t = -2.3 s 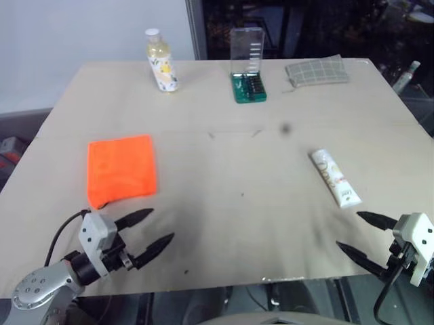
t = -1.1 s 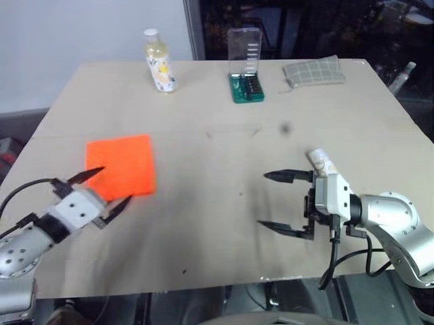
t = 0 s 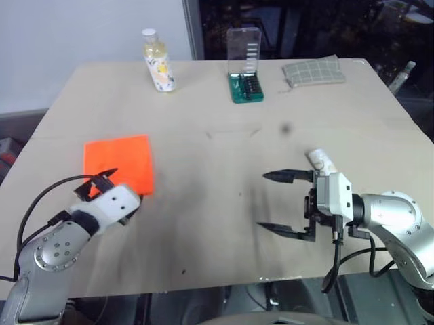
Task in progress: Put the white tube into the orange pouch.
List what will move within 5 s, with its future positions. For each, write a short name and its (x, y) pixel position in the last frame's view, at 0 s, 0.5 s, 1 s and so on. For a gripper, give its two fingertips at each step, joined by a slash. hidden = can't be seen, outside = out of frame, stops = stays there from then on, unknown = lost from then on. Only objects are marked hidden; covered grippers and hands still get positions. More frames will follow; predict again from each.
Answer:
orange drawstring pouch: (119, 169) (119, 169) (119, 169) (124, 165) (136, 162) (150, 162) (165, 161) (170, 160) (176, 160) (184, 160) (192, 156)
white tube: (333, 178) (333, 178) (333, 178) (333, 178) (316, 179) (286, 179) (256, 179) (226, 182) (220, 183) (212, 182) (209, 172)
left gripper: (118, 169)/(143, 195) (113, 167)/(137, 195) (114, 171)/(129, 190) (137, 170)/(141, 178) (159, 165)/(159, 167) (172, 158)/(172, 160) (186, 152)/(186, 154) (197, 151)/(197, 153) (205, 151)/(205, 154) (211, 162)/(211, 164) (216, 165)/(216, 167)
right gripper: (262, 175)/(256, 223) (262, 175)/(256, 222) (262, 173)/(256, 220) (263, 169)/(254, 213) (263, 169)/(253, 204) (263, 171)/(252, 193) (262, 173)/(252, 183) (235, 176)/(224, 187) (227, 176)/(217, 187) (214, 177)/(208, 184) (207, 165)/(205, 168)

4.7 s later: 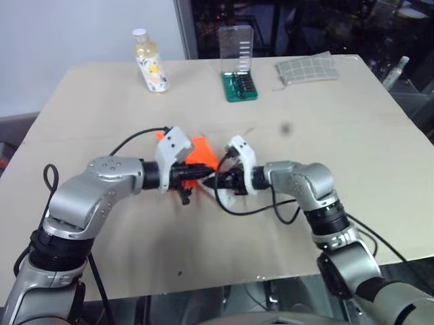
orange drawstring pouch: (187, 160) (195, 153) (216, 147) (225, 140) (234, 134) (235, 125) (241, 124) (238, 122) (239, 121) (271, 155) (294, 176)
white tube: (207, 181) (210, 165) (221, 152) (227, 147) (232, 142) (232, 134) (237, 133) (234, 131) (235, 130) (269, 162) hidden
left gripper: (214, 169)/(214, 171) (217, 162)/(217, 164) (232, 122)/(232, 125) (234, 107)/(234, 110) (235, 92)/(236, 95) (235, 82)/(236, 85) (239, 78)/(240, 80) (242, 77)/(242, 80) (244, 77)/(245, 80) (277, 123)/(277, 126) (291, 116)/(292, 142)
right gripper: (205, 179)/(202, 183) (207, 155)/(206, 158) (233, 121)/(233, 124) (230, 138)/(229, 141) (228, 155)/(226, 157) (232, 161)/(230, 163) (238, 164)/(232, 168) (243, 161)/(233, 168) (240, 147)/(239, 149) (285, 106)/(285, 110) (320, 155)/(319, 158)

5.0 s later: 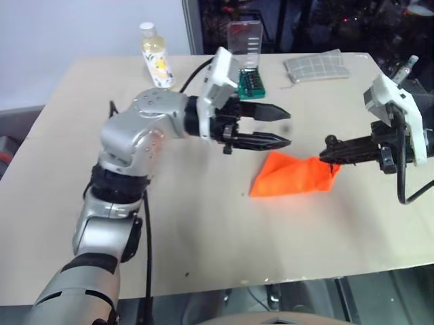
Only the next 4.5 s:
orange drawstring pouch: (294, 176) (294, 178) (294, 178) (294, 178) (294, 178) (294, 177) (292, 169) (275, 158) (260, 157) (247, 160)
left gripper: (291, 116)/(292, 142) (321, 140)/(320, 159) (340, 156)/(337, 162) (336, 144)/(332, 163) (332, 148)/(328, 165) (334, 156)/(332, 162) (338, 146)/(338, 150) (298, 121)/(298, 125) (275, 127)/(279, 139) (263, 144)/(274, 166)
right gripper: (320, 155)/(319, 158) (325, 168)/(325, 171) (322, 170)/(322, 174) (323, 168)/(323, 171) (324, 168)/(324, 171) (324, 167)/(324, 171) (342, 121)/(342, 124) (359, 8)/(359, 13) (362, 64)/(353, 72) (360, 145)/(343, 160)

